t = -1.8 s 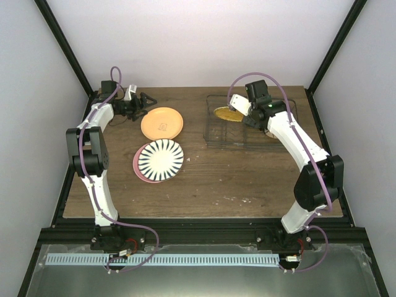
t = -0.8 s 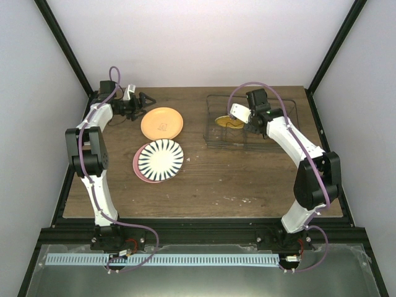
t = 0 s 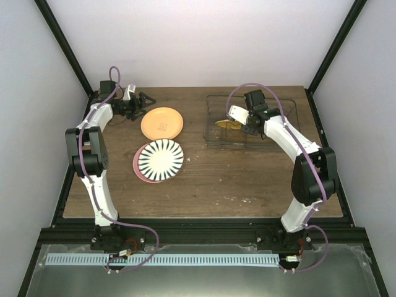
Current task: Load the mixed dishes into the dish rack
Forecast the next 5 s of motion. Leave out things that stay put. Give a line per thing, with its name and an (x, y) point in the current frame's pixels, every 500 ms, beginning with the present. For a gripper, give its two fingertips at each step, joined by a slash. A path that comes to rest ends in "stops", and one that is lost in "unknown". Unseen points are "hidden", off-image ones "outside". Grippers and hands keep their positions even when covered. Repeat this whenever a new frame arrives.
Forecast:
orange plate: (162, 124) (162, 124) (162, 124) (162, 124) (162, 124) (165, 122) (161, 106) (162, 87) (177, 92) (184, 93) (186, 97)
robot's left gripper: (146, 112)/(155, 102) (145, 111)/(155, 100) (134, 116)/(147, 105) (132, 126)/(145, 118) (137, 126)/(147, 123) (144, 126)/(144, 126) (143, 125)/(143, 125) (142, 93)/(142, 92) (153, 99)/(153, 99) (163, 98)/(163, 98) (166, 102)/(168, 101)
robot's right gripper: (248, 124)/(250, 119) (243, 123)/(246, 115) (232, 106)/(247, 85) (233, 96)/(249, 78) (236, 97)/(252, 79) (237, 98)/(251, 82) (232, 97)/(247, 82) (212, 90)/(229, 78) (200, 92)/(214, 83) (196, 95)/(208, 88) (200, 93)/(203, 92)

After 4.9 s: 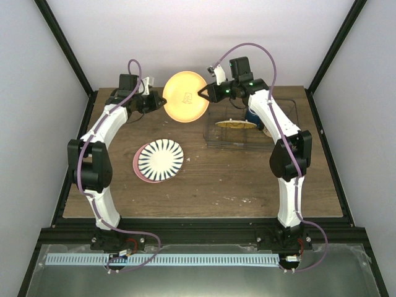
orange plate: (186, 97) (188, 100) (202, 98) (221, 114) (233, 118) (237, 116) (237, 119) (236, 124) (236, 128) stops
robot's left gripper: (166, 102)/(166, 102) (167, 103)/(174, 100) (139, 97)/(153, 89) (138, 95)/(151, 87) (138, 100)/(152, 92) (138, 100)/(151, 91) (138, 99)/(151, 91) (137, 99)/(151, 91) (137, 100)/(151, 92) (137, 101)/(151, 92) (137, 106)/(151, 98)
robot's right gripper: (198, 94)/(202, 92) (201, 94)/(203, 93) (217, 83)/(219, 81) (233, 107)/(235, 104) (244, 113)/(245, 111) (246, 106)/(246, 104) (244, 111)/(245, 109) (243, 118)/(244, 116) (240, 122)/(242, 114) (241, 126)/(243, 115) (237, 131)/(241, 114)

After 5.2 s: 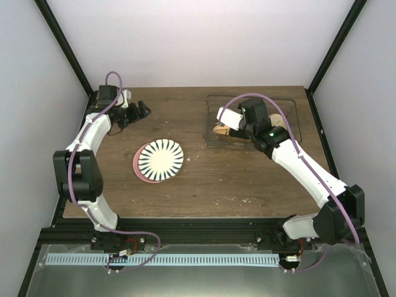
white plate with dark stripes: (161, 160) (161, 160) (161, 160) (161, 160) (162, 159) (165, 158) (167, 156) (169, 154) stops
robot's left gripper: (134, 120)/(151, 111) (137, 147)/(155, 140) (138, 161)/(151, 155) (138, 163)/(151, 158) (140, 166)/(151, 162) (144, 166)/(145, 165) (147, 165)/(147, 164) (149, 162)/(150, 162) stops
robot's right gripper: (232, 124)/(238, 107) (208, 100)/(218, 87) (209, 106)/(219, 98) (213, 111)/(224, 103) (216, 113)/(227, 105) (214, 116)/(225, 108) (188, 124)/(195, 119) (184, 143)/(192, 140) (185, 152)/(195, 149) (182, 152)/(191, 149) (184, 150)/(188, 149)

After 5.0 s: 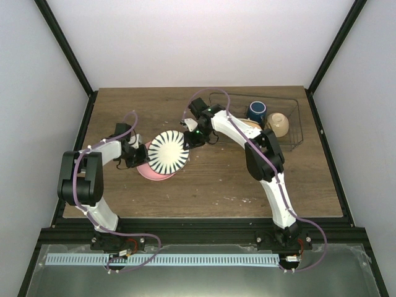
yellow patterned plate: (239, 123) hidden hidden hidden hidden hidden (238, 122) (236, 116) hidden (236, 114) (236, 114)
orange plate: (239, 127) hidden hidden hidden hidden hidden (238, 126) (236, 120) stops
white plate with dark stripes: (168, 152) (175, 150) (185, 148) (187, 138) (210, 128) (225, 126) (239, 133) (239, 127) (239, 116) stops
pink plate: (158, 160) (164, 163) (171, 166) stops
robot's left gripper: (149, 161)/(150, 160) (144, 160)/(153, 156) (128, 138)/(145, 131) (127, 136)/(145, 128) (128, 138)/(147, 130) (130, 138)/(148, 130) (131, 135)/(148, 127) (131, 133)/(149, 124) stops
robot's right gripper: (184, 150)/(188, 149) (182, 142)/(184, 142) (196, 141)/(198, 140) (203, 129)/(204, 128) (232, 119)/(233, 117) (243, 124)/(243, 122) (251, 129)/(252, 127) (250, 121)/(251, 119) (251, 112)/(252, 110) (249, 115)/(249, 113) (246, 115)/(246, 113)

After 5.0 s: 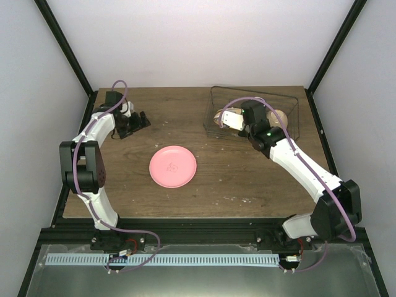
pink plate: (173, 166) (173, 166) (173, 166) (173, 166) (173, 166) (173, 166) (172, 165) (177, 157) (170, 139) (167, 116) (168, 118)
robot's left gripper: (132, 132)/(150, 124) (133, 132)/(150, 123) (133, 130)/(150, 122) (133, 130)/(151, 122) (141, 144)/(160, 137) (142, 167)/(162, 162) (146, 170)/(155, 169) (157, 157)/(157, 157) (139, 131)/(139, 130) (145, 120)/(145, 120) (145, 122)/(146, 122)
robot's right gripper: (246, 115)/(246, 113) (244, 116)/(245, 115) (241, 120)/(242, 117) (239, 119)/(242, 110) (223, 94)/(235, 81) (213, 105)/(224, 98) (216, 108)/(226, 101) (214, 108)/(224, 101) (203, 105)/(215, 100) (192, 111)/(202, 108) (192, 112)/(203, 108)

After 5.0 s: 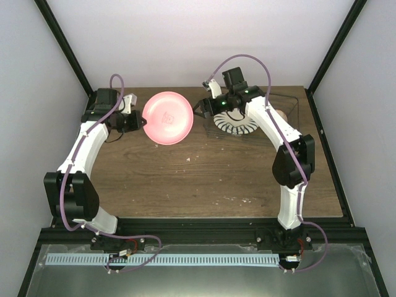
pink plate: (168, 118) (168, 121) (175, 124) (183, 124) (193, 123) (204, 123) (223, 123) (236, 116) (236, 117) (236, 116) (236, 124)
robot's left gripper: (146, 122)/(146, 122) (146, 126)/(147, 125) (153, 127)/(153, 127) (156, 126)/(156, 126) (152, 123)/(162, 121) (130, 114)/(149, 108) (125, 118)/(144, 111) (127, 117)/(146, 110) stops
robot's right gripper: (192, 112)/(204, 108) (201, 102)/(215, 98) (188, 112)/(198, 109) (190, 113)/(193, 112) (194, 110)/(196, 109) (213, 107)/(215, 106) (238, 111)/(239, 109) (250, 98)/(252, 97) (247, 106)/(248, 105) (244, 106)/(245, 105) (245, 116)/(246, 114)

